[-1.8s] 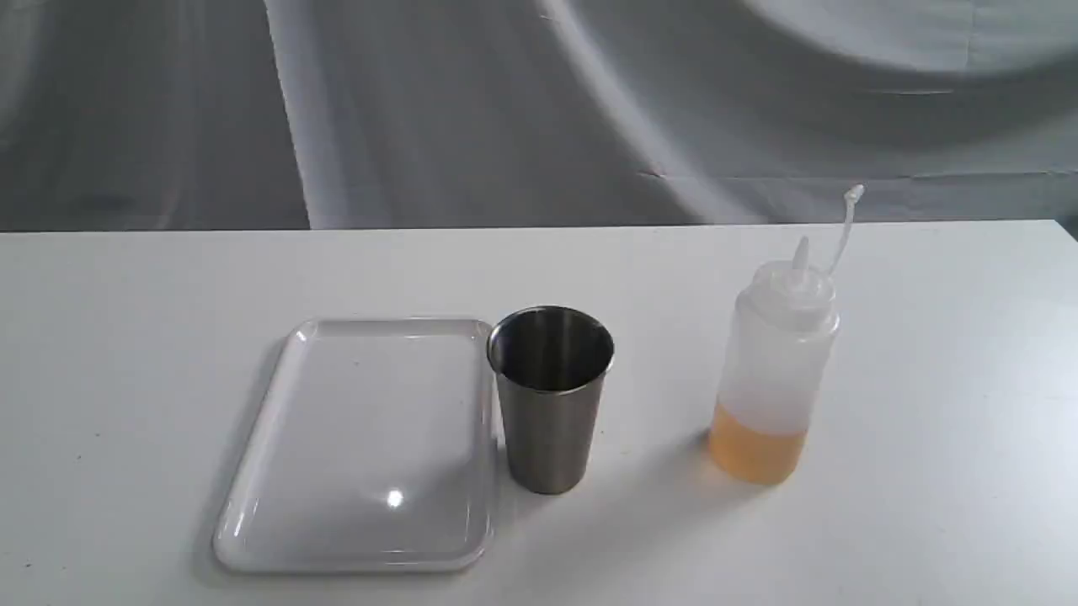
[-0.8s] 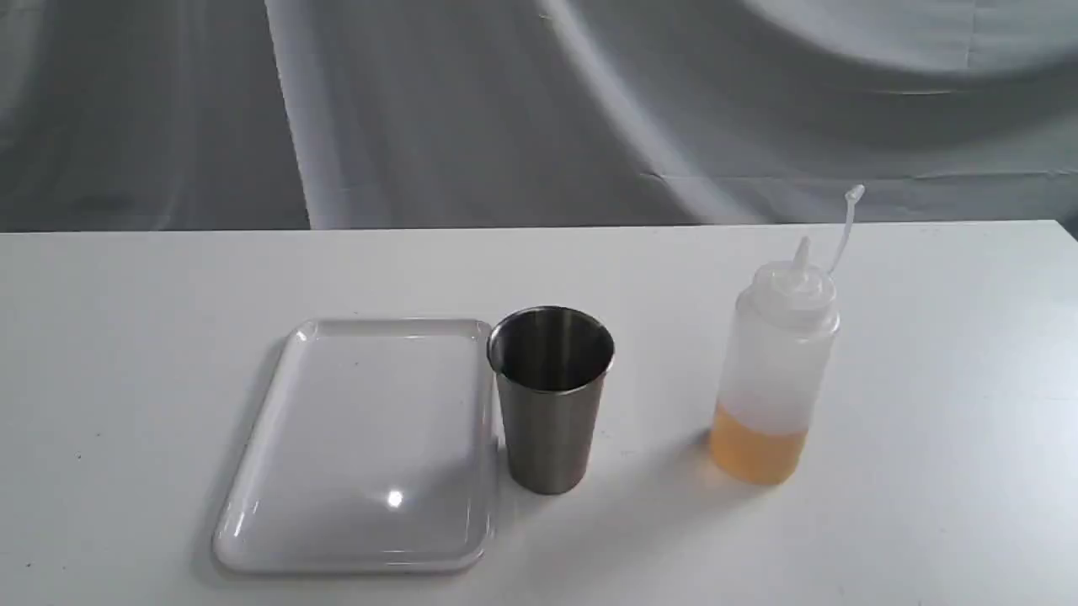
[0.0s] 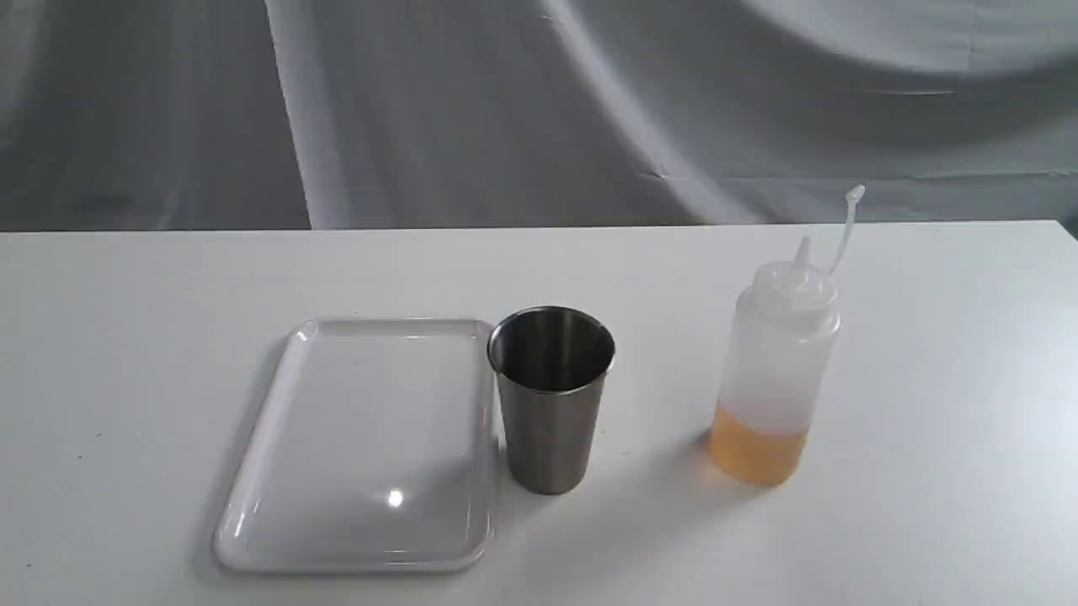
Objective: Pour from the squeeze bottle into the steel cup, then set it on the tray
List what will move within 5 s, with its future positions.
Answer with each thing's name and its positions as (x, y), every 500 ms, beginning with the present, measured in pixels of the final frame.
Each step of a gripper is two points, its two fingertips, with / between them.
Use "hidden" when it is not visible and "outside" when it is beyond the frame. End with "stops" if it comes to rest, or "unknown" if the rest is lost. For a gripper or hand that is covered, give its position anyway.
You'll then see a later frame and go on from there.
robot's right gripper: outside outside outside outside (1076, 16)/(1076, 16) (953, 118)/(953, 118) (900, 285)/(900, 285) (872, 387)/(872, 387) (812, 445)/(812, 445) (822, 437)/(822, 437) (817, 442)/(866, 424)

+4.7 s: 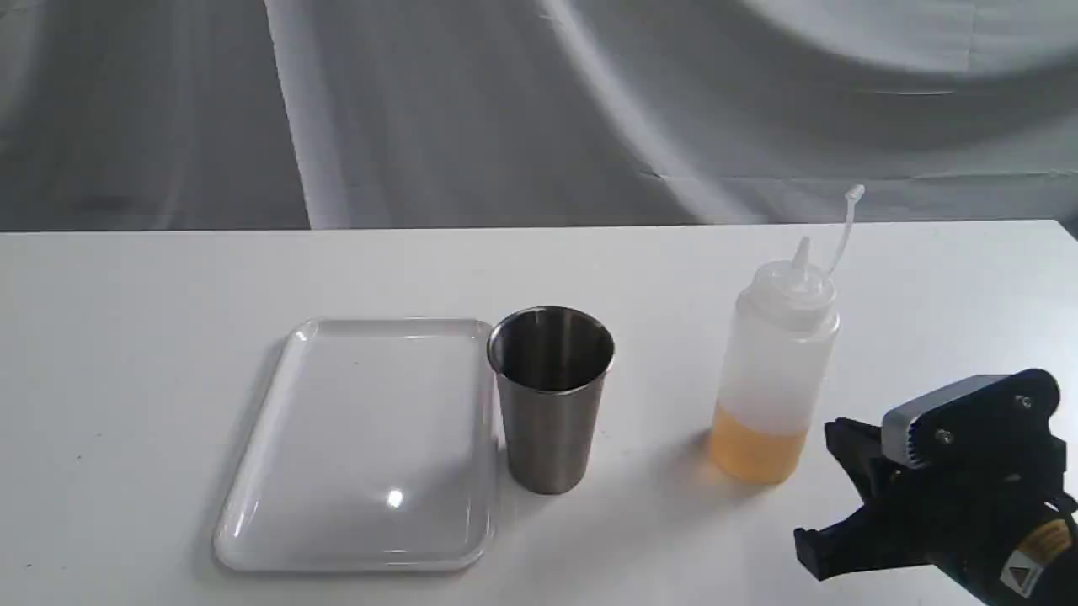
translucent squeeze bottle with amber liquid: (775, 374) (775, 374) (775, 374) (775, 374) (775, 374) (775, 374) (775, 374) (775, 374) (773, 372) (775, 364) (804, 267)
robot's right gripper: (841, 433)/(841, 433) (776, 458)/(905, 409) (761, 475)/(889, 427) (744, 457)/(869, 410) (734, 423)/(857, 377) (721, 431)/(838, 390) (707, 414)/(821, 374) (700, 417)/(811, 379) (706, 401)/(797, 370) (703, 403)/(776, 374) (714, 304)/(795, 269)

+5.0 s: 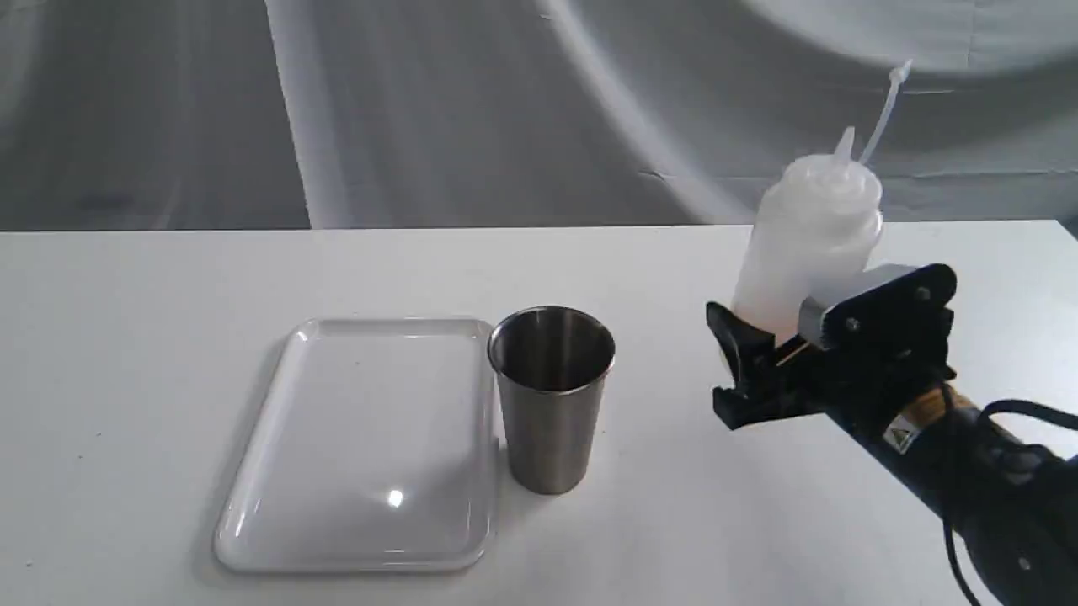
translucent squeeze bottle with amber liquid: (800, 274) (859, 165) (895, 68) (837, 24) (771, 160) (755, 178) (743, 199) (730, 221) (721, 240) (721, 254) (725, 260)
robot's right gripper: (714, 311)/(796, 276) (762, 202)/(859, 150) (815, 171)/(917, 108) (788, 142)/(878, 66) (760, 246)/(824, 166) (773, 256)/(817, 166) (784, 264)/(809, 170) (790, 264)/(794, 168) (785, 266)/(770, 172) (797, 268)/(765, 180) (797, 276)/(761, 191)

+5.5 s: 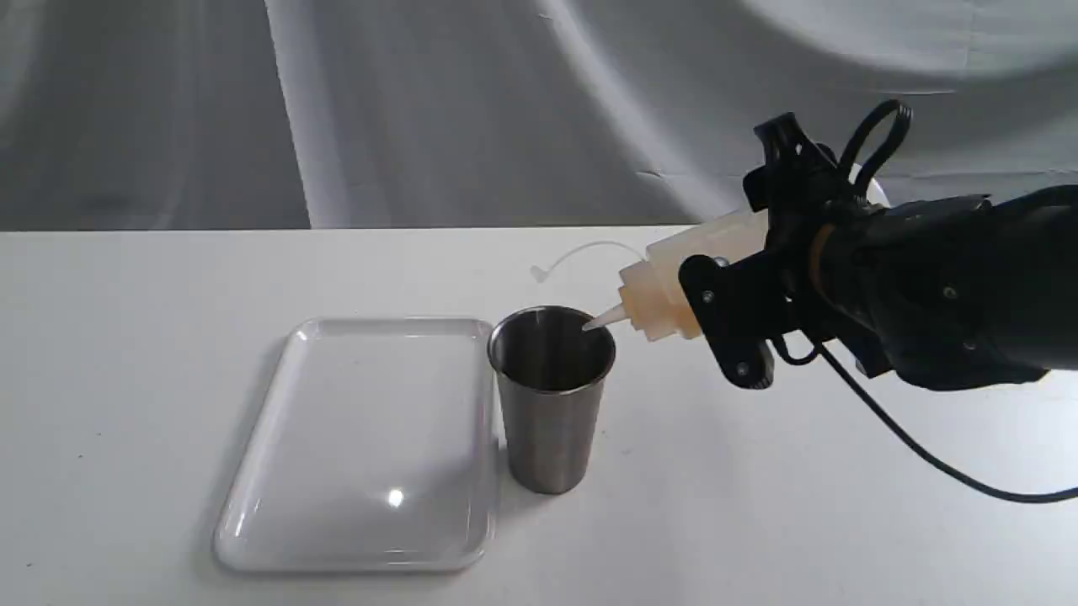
translucent squeeze bottle with amber liquid: (729, 266) (722, 251) (715, 235) (710, 226) (700, 223) (696, 214) (692, 167) (688, 110) (684, 54) (578, 1) (401, 3)
robot's right gripper: (805, 273)/(768, 188) (792, 251)/(758, 164) (791, 244)/(752, 160) (793, 229)/(755, 143) (779, 235)/(754, 143) (762, 249)/(758, 153) (735, 257)/(776, 171) (693, 235)/(761, 172) (604, 94)/(683, 49) outside (275, 70)/outside

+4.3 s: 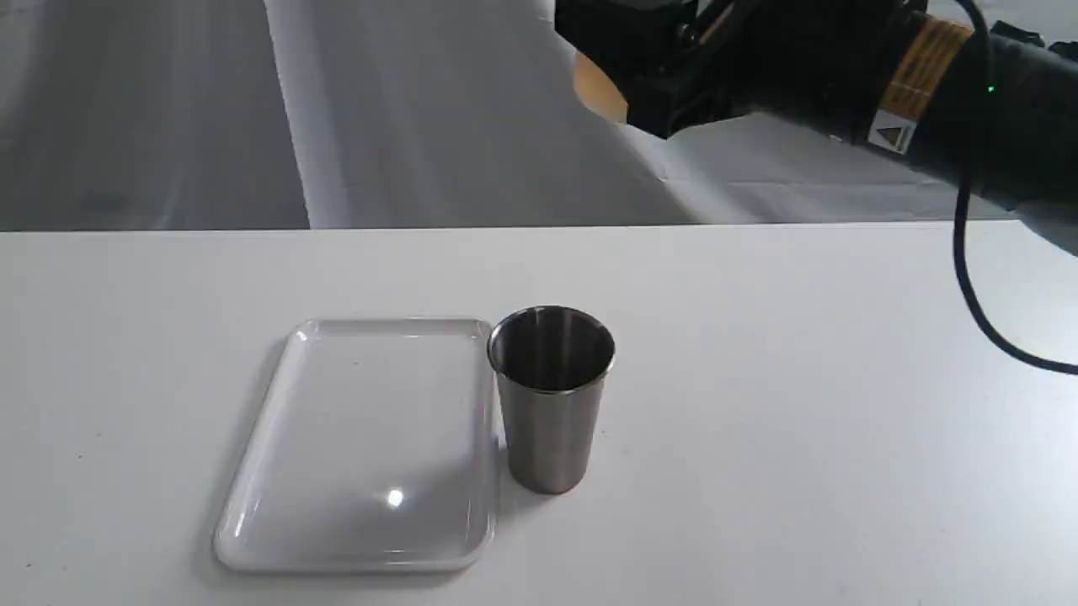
translucent squeeze bottle with amber liquid: (637, 0) (460, 3) (272, 89) (258, 205) (260, 266) (280, 299) (306, 306) (302, 308) (299, 315) (303, 332) (306, 342)
robot's right gripper: outside (367, 16)/outside (180, 190)/(300, 107) (195, 279)/(314, 219) (199, 305)/(312, 264) (242, 346)/(344, 317) (290, 330)/(387, 307) (254, 337)/(346, 308) (269, 356)/(356, 326) (268, 376)/(351, 341) (274, 376)/(358, 344)

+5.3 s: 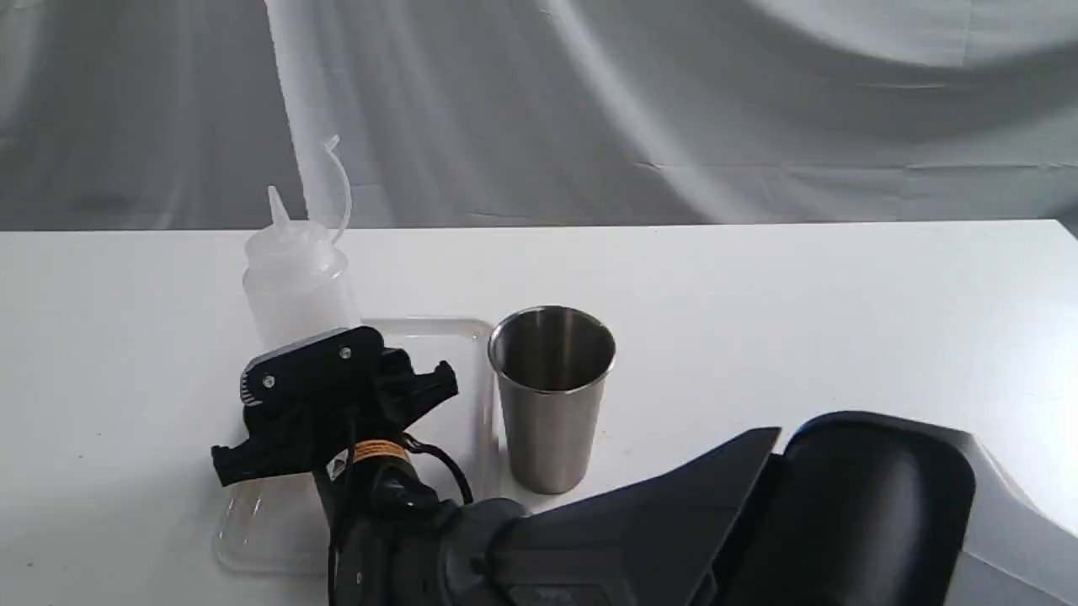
translucent squeeze bottle with amber liquid: (310, 340) (313, 350) (311, 355) (310, 358) (310, 366) stops
robot's right gripper: (276, 376)/(360, 345) (284, 386)/(366, 358) (280, 396)/(362, 367) (279, 397)/(362, 367) (267, 415)/(362, 378) (267, 415)/(363, 378) (260, 409)/(382, 366) (259, 412)/(384, 366) (253, 408)/(381, 359) (270, 419)/(398, 364) (242, 424)/(378, 361)

